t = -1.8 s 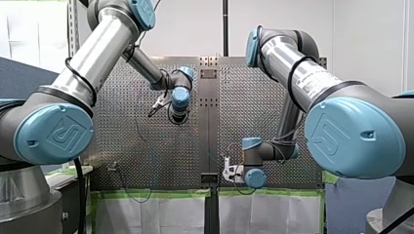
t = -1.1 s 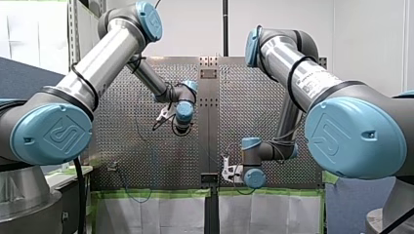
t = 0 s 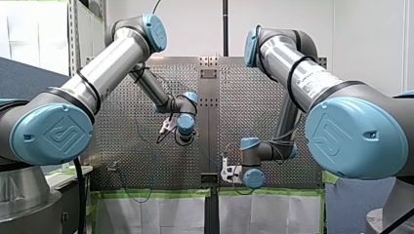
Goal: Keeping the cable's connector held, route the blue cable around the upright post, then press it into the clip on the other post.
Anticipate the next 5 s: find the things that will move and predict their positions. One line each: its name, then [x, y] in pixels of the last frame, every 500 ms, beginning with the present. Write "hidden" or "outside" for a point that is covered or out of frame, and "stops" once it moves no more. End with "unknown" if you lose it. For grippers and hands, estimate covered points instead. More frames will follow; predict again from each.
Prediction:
robot's left gripper: [188, 137] [195, 145] [199, 154] [208, 164] [213, 165] [213, 165] [214, 165] [214, 163] [216, 158] stops

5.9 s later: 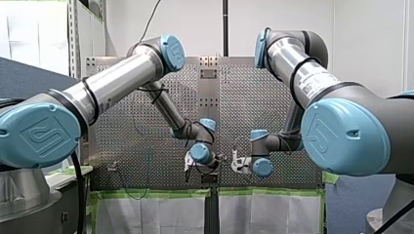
thin blue cable: [160, 144] [162, 142] [163, 141] [165, 147] [176, 171] [184, 190] [184, 193] stops
robot's left gripper: [216, 163] [212, 164] [207, 165] [209, 163] [209, 160] [207, 158] [211, 160] [209, 164] [214, 159] [218, 166] [220, 163]
robot's right gripper: [250, 162] [253, 161] [257, 160] [260, 158] [266, 158] stops

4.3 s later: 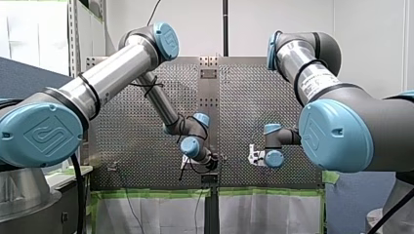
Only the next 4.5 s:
robot's left gripper: [217, 165] [220, 163] [220, 163] [227, 151] [215, 137] [203, 131] [198, 128] stops

